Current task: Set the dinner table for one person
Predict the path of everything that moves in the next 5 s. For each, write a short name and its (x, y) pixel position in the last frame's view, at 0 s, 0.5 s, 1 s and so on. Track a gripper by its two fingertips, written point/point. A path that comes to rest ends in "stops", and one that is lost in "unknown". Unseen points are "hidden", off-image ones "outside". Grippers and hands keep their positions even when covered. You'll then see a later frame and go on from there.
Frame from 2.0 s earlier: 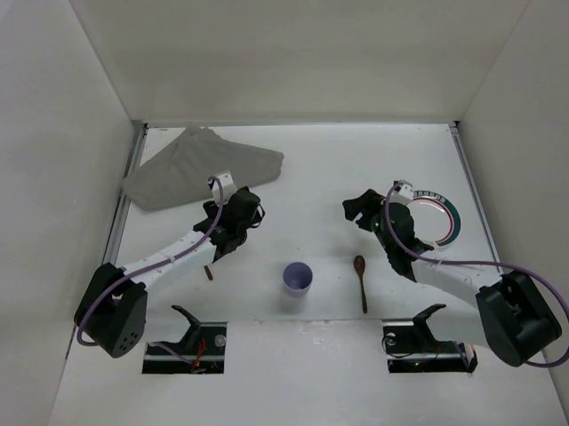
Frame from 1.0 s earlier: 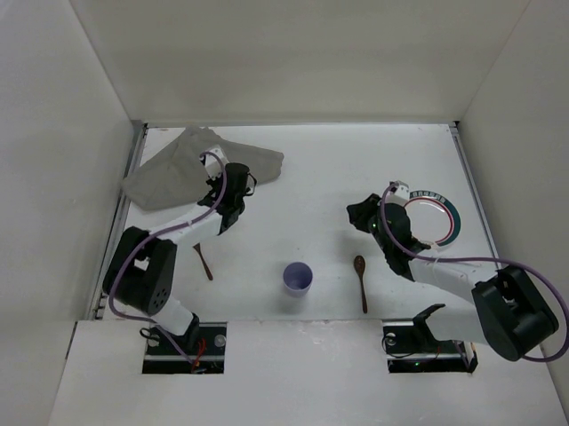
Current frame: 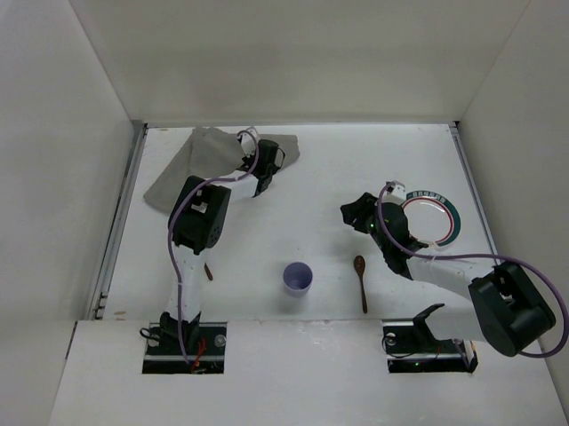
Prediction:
grey cloth placemat: (213, 166) (255, 165) (265, 171) (265, 171) (265, 171) (268, 175) (269, 176) (297, 196) (296, 196) (292, 195) (292, 193)
left gripper: (260, 160)/(265, 161) (287, 156)/(297, 158) (232, 133)/(266, 137) (214, 131)/(247, 133) (227, 136)/(248, 138) (250, 143)/(259, 145) (324, 165)/(328, 170) (327, 154)/(350, 178) (255, 159)/(275, 171) (236, 169)/(245, 175) (236, 174)/(242, 178)
right gripper: (345, 221)/(341, 208) (346, 219)/(342, 205) (347, 219)/(343, 204) (344, 221)/(340, 207) (343, 222)/(339, 208) (342, 222)/(338, 208) (356, 215)/(355, 199) (376, 222)/(367, 205) (370, 224)/(359, 209) (357, 220)/(352, 212) (356, 213)/(353, 208)

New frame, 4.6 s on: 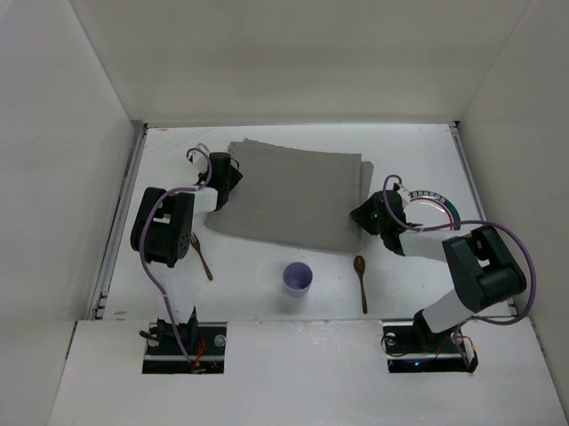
grey cloth placemat: (291, 195) (293, 193) (295, 190) (297, 193) (298, 200) stops
green-rimmed white plate: (428, 219) (428, 219) (428, 219) (428, 219) (428, 219) (428, 219) (428, 219) (428, 219) (426, 216) (396, 194) (344, 181)
left gripper: (235, 172)/(242, 177) (236, 174)/(242, 178) (237, 176)/(243, 179) (239, 182)/(243, 185) (238, 190)/(242, 193) (236, 194)/(244, 199) (232, 205)/(254, 212) (229, 219)/(246, 215) (232, 219)/(247, 216) stops
right gripper: (354, 218)/(350, 213) (357, 212)/(353, 207) (359, 205)/(356, 200) (362, 205)/(360, 201) (365, 210)/(362, 205) (372, 211)/(368, 203) (398, 218)/(391, 200) (438, 248)/(436, 235) (434, 244)/(432, 238) (414, 220)/(412, 213) (370, 201)/(368, 194)

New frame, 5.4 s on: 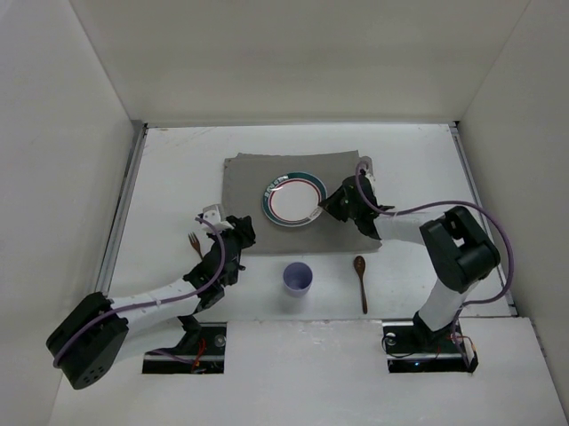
purple cup: (298, 279) (298, 279) (298, 279) (298, 262) (313, 205) (341, 163) stops
left gripper: (236, 218)/(251, 217) (237, 218)/(252, 217) (240, 219)/(255, 221) (241, 219)/(257, 222) (243, 219)/(259, 222) (244, 219)/(260, 222) stops
right gripper: (323, 209)/(319, 204) (337, 210)/(325, 196) (314, 268)/(304, 252) (315, 258)/(307, 245) (332, 207)/(327, 198) (353, 163)/(351, 157) (350, 162)/(349, 156) (354, 163)/(353, 154) (360, 207)/(358, 193) (361, 280)/(352, 258) (357, 285)/(343, 257)

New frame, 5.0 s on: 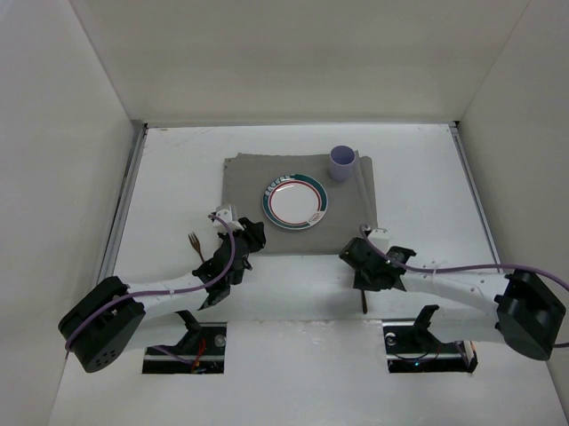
wooden spoon: (361, 283) (355, 256) (348, 212) (345, 210) stops
wooden fork: (201, 256) (201, 256) (201, 256) (201, 256) (201, 256) (201, 256) (201, 256) (201, 255) (205, 250) (226, 224) (249, 212)
left gripper: (245, 219)/(263, 224) (245, 219)/(263, 224) (245, 219)/(263, 224) (245, 218)/(263, 224) (245, 217)/(263, 222) (231, 222)/(247, 228) (197, 240)/(216, 244) (195, 252)/(209, 251) (202, 249)/(208, 247) (223, 222)/(228, 221) (247, 210)/(252, 211)
right gripper: (357, 286)/(342, 256) (352, 257)/(356, 253) (346, 215)/(350, 212) (342, 211)/(348, 210) (339, 211)/(349, 211) (356, 215)/(358, 191) (378, 233)/(376, 208) (376, 231)/(373, 207) (372, 233)/(369, 210) stops

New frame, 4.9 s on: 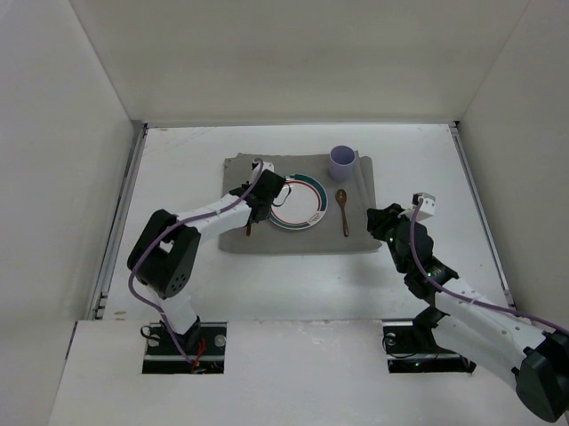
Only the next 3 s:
left gripper: (247, 209)/(252, 210) (243, 209)/(251, 212) (238, 203)/(253, 211) (227, 190)/(258, 199) (196, 192)/(249, 178) (165, 225)/(206, 197) (164, 233)/(192, 207)
right gripper: (371, 233)/(368, 210) (370, 233)/(368, 211) (369, 233)/(367, 211) (369, 233)/(365, 210) (370, 234)/(363, 209) (375, 233)/(373, 208) (387, 233)/(381, 207)

